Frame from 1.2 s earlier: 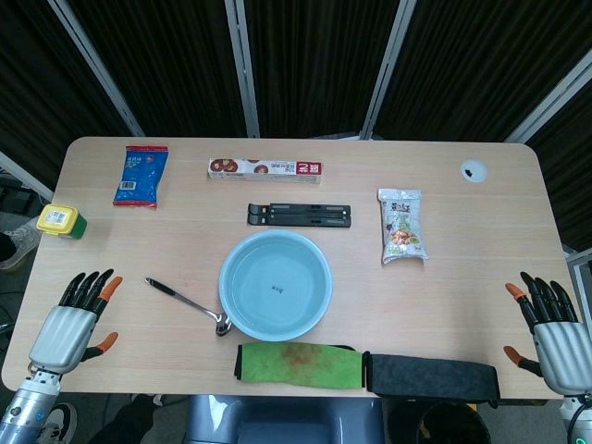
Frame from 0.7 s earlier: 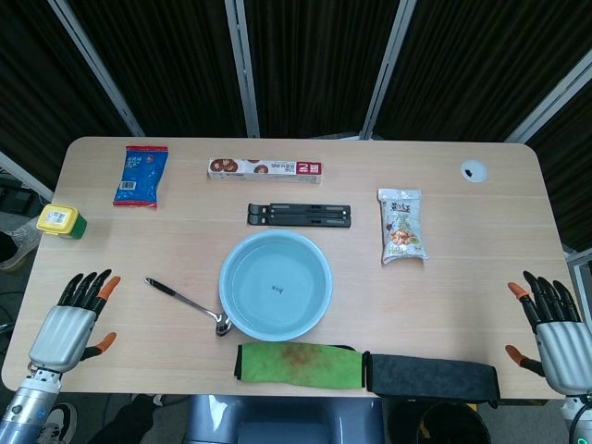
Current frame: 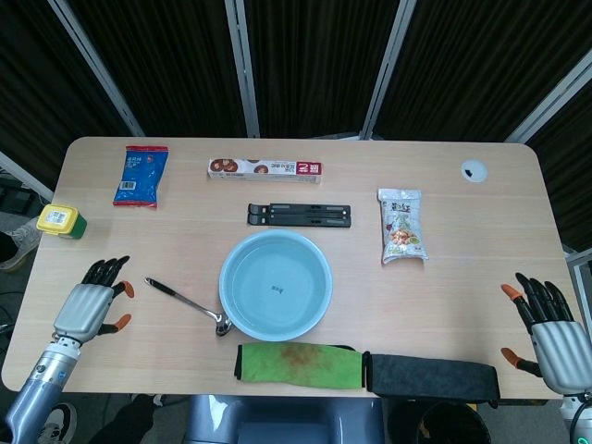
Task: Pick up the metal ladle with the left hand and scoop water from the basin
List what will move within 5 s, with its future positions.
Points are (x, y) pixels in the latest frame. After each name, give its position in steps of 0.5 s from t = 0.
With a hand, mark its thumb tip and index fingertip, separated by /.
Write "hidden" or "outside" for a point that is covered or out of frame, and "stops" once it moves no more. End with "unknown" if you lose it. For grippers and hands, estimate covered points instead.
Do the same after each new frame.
metal ladle with black handle: (191, 304) (191, 304) (191, 304) (191, 304) (191, 304) (187, 313) (186, 325) (195, 340) (220, 341) (235, 314) (244, 293)
left robot hand: (129, 316)/(131, 295) (154, 310)/(157, 293) (176, 308)/(182, 293) (186, 308)/(191, 297) (189, 307)/(192, 300) (184, 315)/(187, 308) (183, 327)/(186, 320) (192, 342)/(195, 335) (215, 342)/(218, 335) (229, 315)/(232, 307) (238, 294)/(242, 287)
right robot hand: (503, 350)/(502, 286) (504, 346)/(503, 284) (503, 345)/(502, 282) (507, 344)/(506, 281) (510, 343)/(510, 280) (508, 344)/(506, 282) (504, 346)/(502, 284) (502, 348)/(499, 286) (507, 348)/(507, 285) (512, 344)/(514, 279) (512, 340)/(517, 274)

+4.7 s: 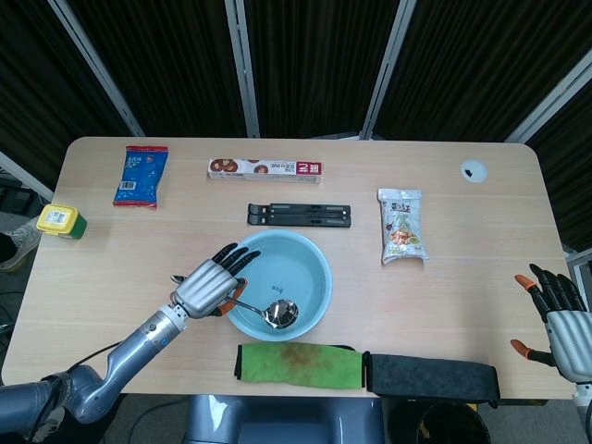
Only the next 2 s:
metal ladle with black handle: (238, 302) (248, 286) (242, 280) (234, 266) (228, 257)
left robot hand: (231, 303)/(235, 296) (243, 288)/(246, 281) (237, 282)/(240, 275) (229, 268)/(232, 261) (225, 259)/(228, 252)
right robot hand: (512, 341)/(516, 276) (512, 339)/(518, 273) (515, 339)/(523, 270) stops

